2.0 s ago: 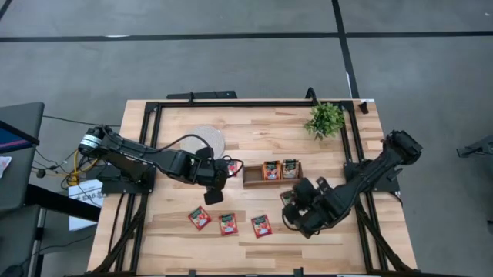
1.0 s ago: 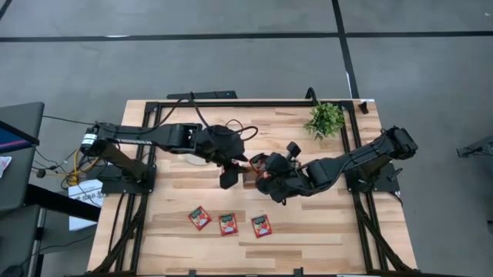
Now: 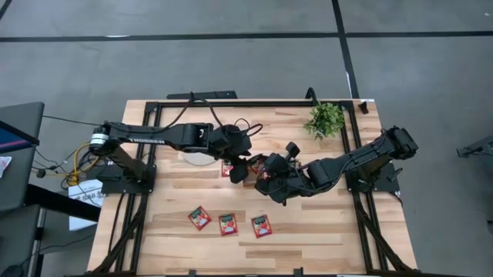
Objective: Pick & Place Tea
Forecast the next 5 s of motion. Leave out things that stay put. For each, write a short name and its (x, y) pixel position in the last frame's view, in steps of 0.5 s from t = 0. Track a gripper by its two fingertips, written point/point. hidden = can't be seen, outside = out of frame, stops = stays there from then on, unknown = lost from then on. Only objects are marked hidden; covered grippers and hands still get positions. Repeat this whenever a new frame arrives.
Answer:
robot's left gripper: (252, 154)/(254, 163) (255, 159)/(255, 159) (249, 161)/(249, 161) (253, 167)/(253, 167) (254, 167)/(254, 167) (255, 167)/(255, 167) (255, 167)/(255, 167) (255, 167)/(255, 167) (254, 164)/(256, 169) (253, 156)/(255, 162) (242, 149)/(244, 155)
robot's right gripper: (261, 156)/(261, 156) (261, 157)/(261, 157) (266, 166)/(268, 163) (299, 170)/(301, 166) (308, 176)/(310, 173) stops

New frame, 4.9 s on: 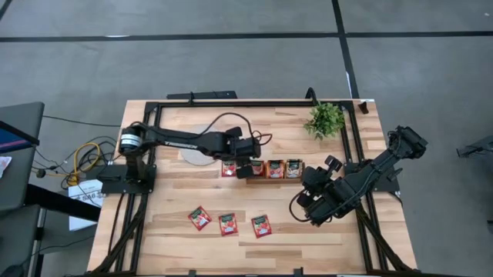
red tea packet: (229, 168) (229, 168) (229, 168) hidden hidden (228, 165) (225, 158) (242, 157) (257, 164) hidden hidden
robot's left gripper: (247, 150)/(249, 156) (225, 158)/(226, 164) (229, 157)/(230, 162) (231, 158)/(232, 163) (231, 161)/(231, 166) (231, 162)/(231, 162) (226, 154)/(226, 154) (242, 150)/(242, 150) (256, 157)/(256, 157) (260, 162)/(260, 162) (259, 163)/(259, 163)

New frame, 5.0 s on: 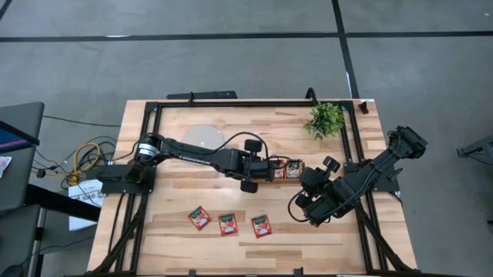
robot's left gripper: (259, 163)/(259, 163) (260, 162)/(260, 162) (260, 162)/(260, 162) (258, 161)/(258, 163) (252, 151)/(252, 156) (224, 177)/(225, 183) (208, 196)/(210, 202) (193, 209)/(196, 214) (193, 209)/(196, 213) (190, 208)/(193, 212) (195, 206)/(198, 210)
robot's right gripper: (304, 177)/(307, 174) (304, 178)/(306, 174) (304, 178)/(306, 174) (304, 178)/(306, 174) (304, 178)/(306, 174) (304, 178)/(306, 175) (304, 183)/(306, 179) (305, 189)/(307, 186) stops

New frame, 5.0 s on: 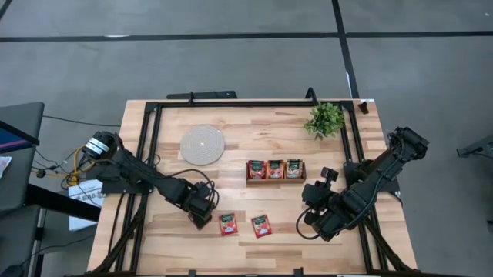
red tea packet: (200, 218) (199, 218) (198, 217) (197, 215) hidden hidden hidden hidden (258, 169) stops
robot's left gripper: (195, 206)/(198, 210) (193, 208)/(197, 212) (194, 211)/(195, 212) (194, 208)/(194, 208) (197, 206)/(197, 206) (212, 196)/(212, 196) (234, 174)/(234, 174) (252, 164)/(252, 164) stops

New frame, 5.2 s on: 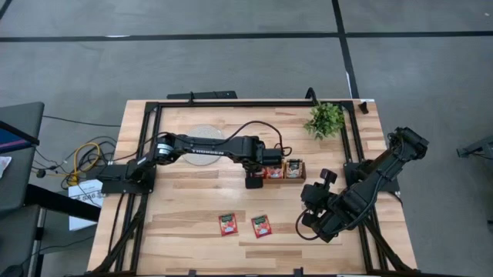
robot's left gripper: (255, 165)/(255, 165) (250, 161)/(250, 161) (255, 160)/(255, 160) (255, 160)/(255, 160) (253, 157)/(253, 157) (253, 157)/(253, 157) (253, 157)/(253, 157) (253, 157)/(253, 157) (252, 158)/(252, 158) (252, 149)/(252, 152) (239, 186)/(239, 190)

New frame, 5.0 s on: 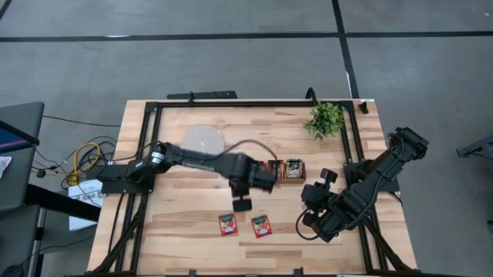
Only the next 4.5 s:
robot's left gripper: (239, 186)/(239, 190) (237, 199)/(237, 203) (227, 207)/(228, 211) (226, 214)/(227, 218) (223, 213)/(225, 217) (220, 212)/(222, 216) (221, 207)/(222, 210) (219, 206)/(221, 209) (218, 212)/(220, 215) (220, 212)/(220, 213)

